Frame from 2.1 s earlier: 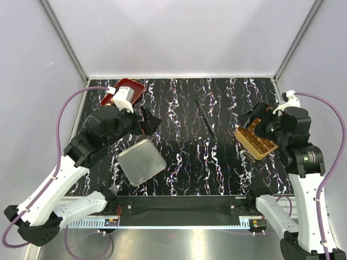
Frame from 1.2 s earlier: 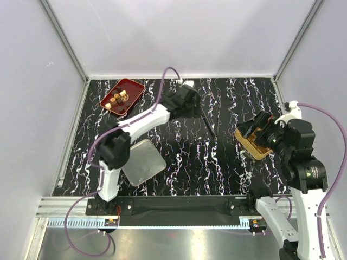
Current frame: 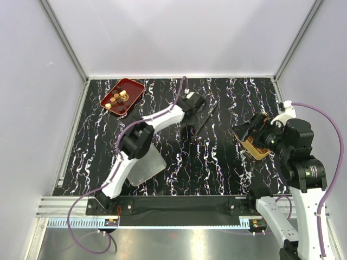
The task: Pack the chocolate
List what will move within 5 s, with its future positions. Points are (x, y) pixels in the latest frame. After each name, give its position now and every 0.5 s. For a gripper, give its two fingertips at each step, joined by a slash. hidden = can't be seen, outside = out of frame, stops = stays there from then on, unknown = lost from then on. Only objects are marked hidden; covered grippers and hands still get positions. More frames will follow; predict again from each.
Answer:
metal tongs: (205, 120) (186, 118) (182, 118) (182, 118) (182, 118) (182, 119) (183, 122) (181, 119) (174, 115) (160, 110) (120, 95)
robot's left gripper: (186, 123)/(192, 123) (164, 123)/(165, 123) (165, 122)/(175, 124) (163, 116)/(176, 126) (168, 121)/(178, 131) (169, 121)/(178, 131) (169, 126)/(176, 131) (167, 122)/(174, 127) (165, 114)/(172, 118) (155, 112)/(161, 114) (117, 92)/(124, 91)
robot's right gripper: (233, 128)/(249, 133) (233, 130)/(249, 136) (234, 131)/(250, 137) (233, 132)/(249, 138) (232, 132)/(249, 137) (232, 131)/(248, 136) (232, 132)/(248, 137) (231, 133)/(247, 138) (230, 132)/(246, 137) (230, 132)/(245, 137) (228, 133)/(243, 137)

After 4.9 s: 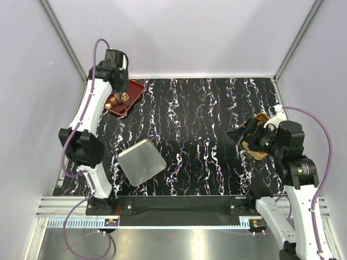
metal tongs: (120, 94) (119, 96) (119, 97) (120, 99) (127, 95) (168, 95) (217, 120) (239, 147) (242, 152) (244, 150) (244, 151)
robot's left gripper: (119, 91)/(126, 91) (117, 100)/(123, 100) (116, 103)/(122, 103) (117, 104)/(123, 104) (121, 103)/(125, 104) (159, 95)/(163, 96) (219, 127)/(222, 130) (228, 149)/(231, 151) (231, 155)/(234, 157) (234, 153)/(237, 155) (235, 152)/(238, 155)
robot's right gripper: (228, 133)/(243, 138) (227, 132)/(242, 137) (227, 132)/(242, 136) (226, 131)/(241, 136) (226, 131)/(241, 136) (233, 122)/(249, 126) (250, 118)/(267, 124) (261, 118)/(277, 125) stops

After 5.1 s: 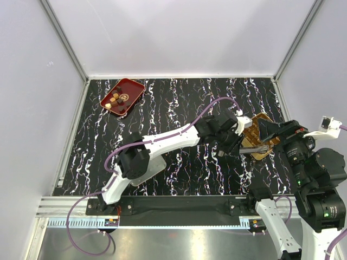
metal tongs: (244, 151) (243, 148) (209, 124) (148, 100) (120, 108) (119, 109) (119, 110) (119, 111) (120, 111) (119, 109) (139, 104)
robot's left gripper: (235, 152)/(238, 155) (233, 150)/(237, 154) (225, 134)/(229, 137) (135, 106)/(140, 106) (119, 113)/(125, 112) (115, 117)/(122, 116) (116, 117)/(123, 115) (116, 119)/(124, 118) (117, 120)/(124, 119) (118, 117)/(123, 116) (120, 110)/(125, 109)
robot's right gripper: (260, 118)/(276, 125) (260, 118)/(276, 125) (259, 118)/(275, 126) (251, 121)/(267, 127) (247, 121)/(263, 127) stops

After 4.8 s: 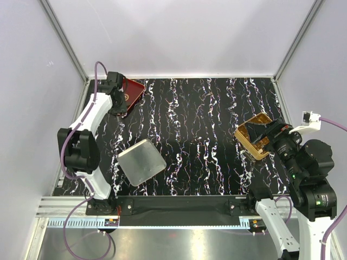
metal tongs: (118, 108) (163, 99) (233, 130) (240, 138) (241, 144) (241, 145) (240, 142) (227, 120) (158, 110) (121, 109) (125, 109)
robot's left gripper: (117, 114)/(122, 113) (152, 105)/(157, 106) (223, 131)/(227, 133) (233, 140)/(237, 143) (233, 146)/(237, 148) (232, 146)/(236, 150) (231, 145)/(236, 149) (220, 125)/(226, 129) (129, 101)/(136, 101) (119, 113)/(125, 111) (122, 116)/(129, 115)

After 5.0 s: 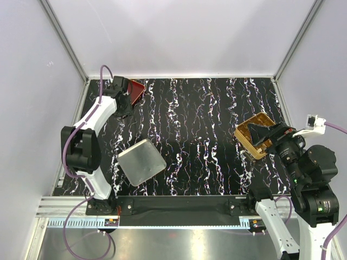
metal tongs: (125, 109) (125, 111) (124, 111) (124, 109) (124, 107) (152, 100) (209, 117) (234, 137) stops
robot's left gripper: (122, 116)/(129, 115) (122, 117)/(129, 116) (122, 116)/(128, 115) (123, 116)/(128, 115) (122, 113)/(127, 112) (143, 106)/(147, 105) (209, 123)/(213, 125) (226, 141)/(230, 143) stops

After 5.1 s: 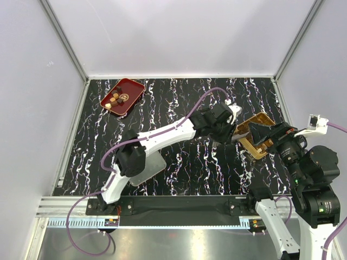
metal tongs: (233, 138) (181, 125) (130, 111) (122, 109) (122, 107) (122, 105) (122, 105) (121, 104) (128, 103) (176, 99) (221, 117)
robot's left gripper: (224, 139)/(230, 142) (192, 111)/(199, 113) (124, 114)/(131, 114) (120, 115)/(126, 114) (120, 113)/(126, 112) (119, 110)/(125, 109) (118, 110)/(124, 109) (118, 109)/(123, 109) (119, 108)/(124, 108) (163, 101)/(167, 101) (216, 125)/(220, 127)

